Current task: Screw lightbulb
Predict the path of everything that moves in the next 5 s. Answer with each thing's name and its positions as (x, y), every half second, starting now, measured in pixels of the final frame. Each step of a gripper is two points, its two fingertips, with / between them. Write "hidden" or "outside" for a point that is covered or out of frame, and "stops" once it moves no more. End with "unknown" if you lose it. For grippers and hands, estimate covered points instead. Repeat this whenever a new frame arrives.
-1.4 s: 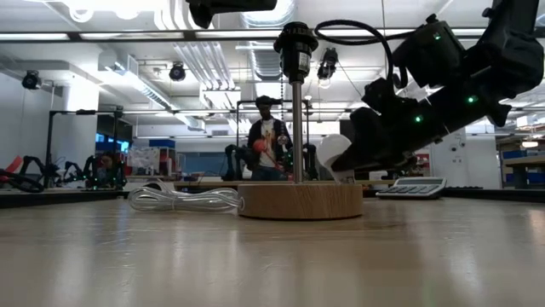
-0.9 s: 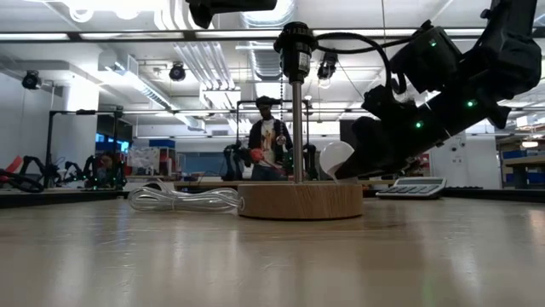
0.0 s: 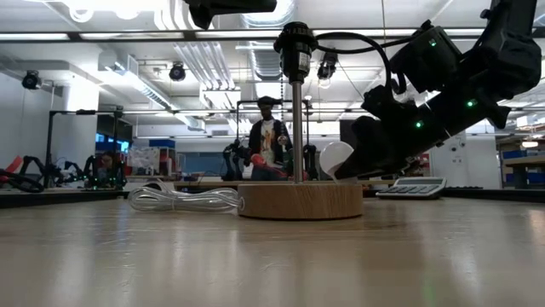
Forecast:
white lightbulb: (340, 164) (329, 175) (327, 181) stops
robot's left gripper: (275, 5)/(275, 5) (275, 6)/(275, 6) (275, 7)/(275, 7) (275, 7)/(275, 7) (273, 10)/(273, 10) (245, 22)/(245, 22) (214, 68)/(214, 68) (213, 62)/(213, 62) (241, 10)/(241, 10) outside (152, 32)/(152, 32)
robot's right gripper: (335, 177)/(345, 178) (329, 179)/(343, 179) (325, 160)/(339, 162) (325, 101)/(336, 113) (330, 51)/(334, 68) (338, 43)/(340, 56) (369, 50)/(368, 62) (383, 29)/(376, 41) outside outside (442, 0)/(436, 7)

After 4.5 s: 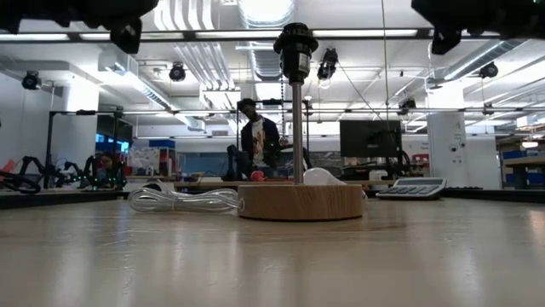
robot's left gripper: outside (152, 32)/(152, 32) (147, 59)/(147, 59) (150, 81)/(150, 81) (151, 102)/(151, 102) (151, 118)/(151, 118) (149, 130)/(149, 130) stops
robot's right gripper: outside (442, 0)/(436, 7) (455, 3)/(451, 6) (448, 24)/(445, 27) stops

